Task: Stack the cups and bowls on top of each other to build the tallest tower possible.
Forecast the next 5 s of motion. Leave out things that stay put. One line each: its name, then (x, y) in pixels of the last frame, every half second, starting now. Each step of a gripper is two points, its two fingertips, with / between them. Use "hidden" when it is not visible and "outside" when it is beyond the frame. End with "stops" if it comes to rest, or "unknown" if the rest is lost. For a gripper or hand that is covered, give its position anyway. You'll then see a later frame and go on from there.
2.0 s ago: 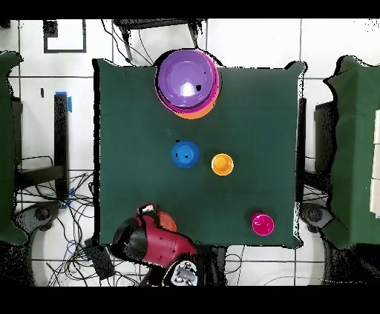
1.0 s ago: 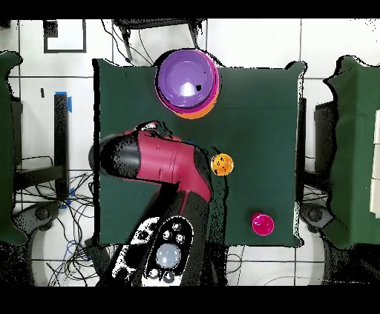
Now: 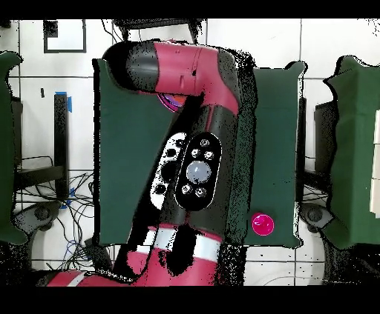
gripper: (184, 60)/(184, 60) (182, 62)/(182, 62) (176, 68)/(176, 68) (171, 70)/(171, 70) (169, 70)/(169, 70) (170, 63)/(170, 63) (172, 60)/(172, 60) (174, 60)/(174, 60) (178, 62)/(178, 62) (179, 62)/(187, 73) (183, 56)/(191, 68)

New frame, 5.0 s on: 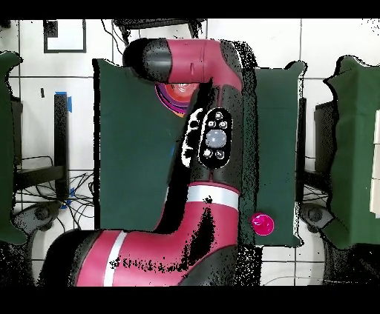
gripper: (183, 56)/(190, 68) (196, 56)/(204, 69) (207, 85)/(214, 98) (202, 107)/(209, 118) (202, 126)/(209, 137) (207, 127)/(214, 138) (208, 124)/(215, 136) (212, 125)/(218, 136) (222, 129)/(228, 140) (220, 133)/(227, 143) (212, 137)/(218, 147)

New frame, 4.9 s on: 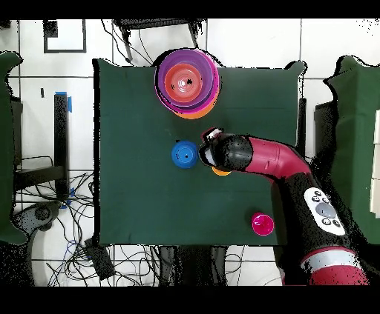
gripper: (212, 136)/(219, 146) (209, 143)/(215, 153) (209, 141)/(215, 151) (209, 141)/(215, 151) (211, 143)/(218, 152) (216, 143)/(222, 153) (216, 149)/(223, 158) (211, 154)/(218, 163) (207, 157)/(213, 166) (209, 167)/(209, 167) (210, 164)/(210, 164)

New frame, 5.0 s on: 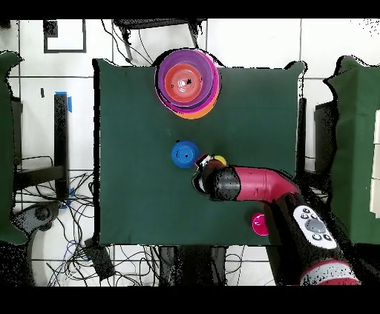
orange cup: (217, 166) hidden (185, 148) (176, 113) (181, 79) (185, 71) (180, 75) (175, 81) (176, 84) (175, 91) (174, 97)
gripper: (210, 164)/(210, 164) (200, 156)/(200, 156) (180, 141)/(180, 141) (166, 94)/(167, 94) (171, 61)/(172, 62) (178, 55)/(178, 55) (174, 61)/(174, 61) (168, 67)/(168, 67) (170, 70)/(170, 70) (169, 77)/(169, 77) (168, 86)/(168, 86)

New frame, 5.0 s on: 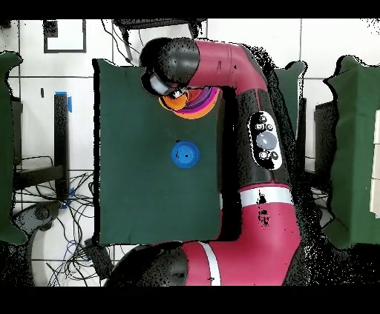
orange cup: (174, 97) (177, 97) (178, 98) (180, 95) (181, 95) (183, 92) stops
gripper: (168, 85)/(168, 86) (170, 85)/(170, 85) (171, 86)/(171, 86) (173, 82)/(173, 82) (171, 74)/(179, 84) (172, 73)/(181, 84) (180, 70)/(189, 82) (189, 75)/(198, 87) (197, 94)/(206, 106) (212, 119)/(220, 131) (224, 141)/(231, 153)

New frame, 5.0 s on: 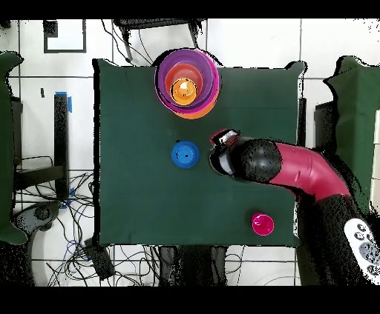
gripper: (223, 139)/(230, 150) (228, 164)/(234, 174) (240, 192)/(246, 202) (250, 201)/(256, 211) (240, 208)/(247, 217) (238, 212)/(245, 221) (250, 206)/(257, 215) (253, 200)/(260, 209) (257, 192)/(264, 201) (259, 188)/(266, 197) (259, 188)/(266, 196)

